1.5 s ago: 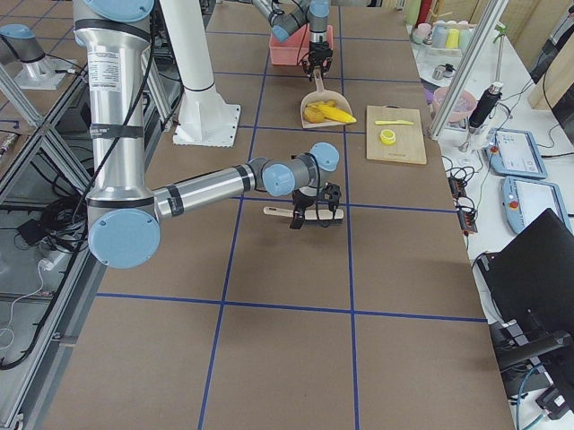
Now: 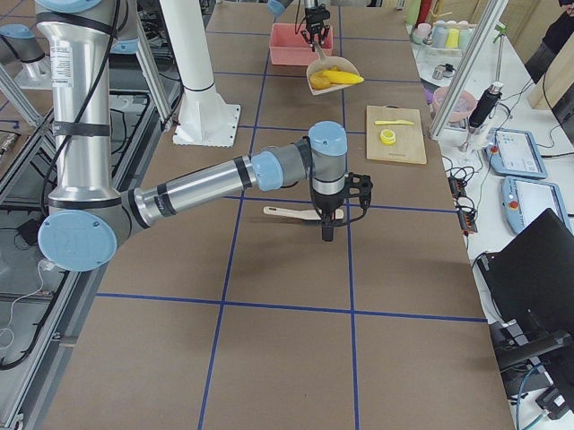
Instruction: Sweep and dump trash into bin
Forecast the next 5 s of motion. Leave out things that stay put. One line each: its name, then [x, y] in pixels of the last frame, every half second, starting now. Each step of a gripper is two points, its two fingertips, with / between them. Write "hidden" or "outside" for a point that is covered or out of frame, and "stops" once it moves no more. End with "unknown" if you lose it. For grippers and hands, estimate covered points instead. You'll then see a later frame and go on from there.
beige dustpan: [331, 72] [323, 31] [310, 17] [299, 11] [288, 6] [291, 6] [294, 8] [294, 30] [293, 51] [293, 73] [292, 95]
yellow corn cob: [343, 78] [334, 34] [321, 24] [310, 26] [298, 29] [300, 39] [302, 48] hidden hidden hidden hidden
yellow-brown potato: [319, 82] [314, 40] [304, 31] [295, 34] [287, 37] hidden hidden hidden hidden hidden hidden
tan ginger root: [328, 71] [318, 30] [306, 17] [296, 14] [286, 12] hidden hidden hidden hidden hidden hidden
robot's left gripper: [319, 51]/[313, 53] [306, 14]/[301, 16] outside outside outside outside outside outside [298, 30]/[292, 30] [303, 60]/[297, 60] [300, 75]/[294, 75]
robot's right gripper: [330, 214]/[328, 240] [323, 241]/[326, 269] [321, 249]/[323, 278] [316, 261]/[315, 291] [315, 260]/[313, 291] [314, 260]/[312, 291] [315, 259]/[313, 290] [315, 259]/[314, 290] [312, 262]/[311, 294] stops

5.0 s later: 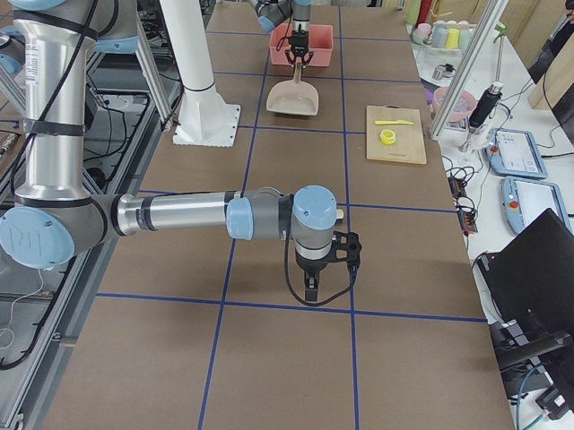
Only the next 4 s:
robot's left gripper: [300, 75]/[294, 75] [302, 79]/[296, 78] [304, 78]/[295, 77] [313, 61]/[295, 60] [320, 21]/[305, 26] outside/[304, 0] outside stops

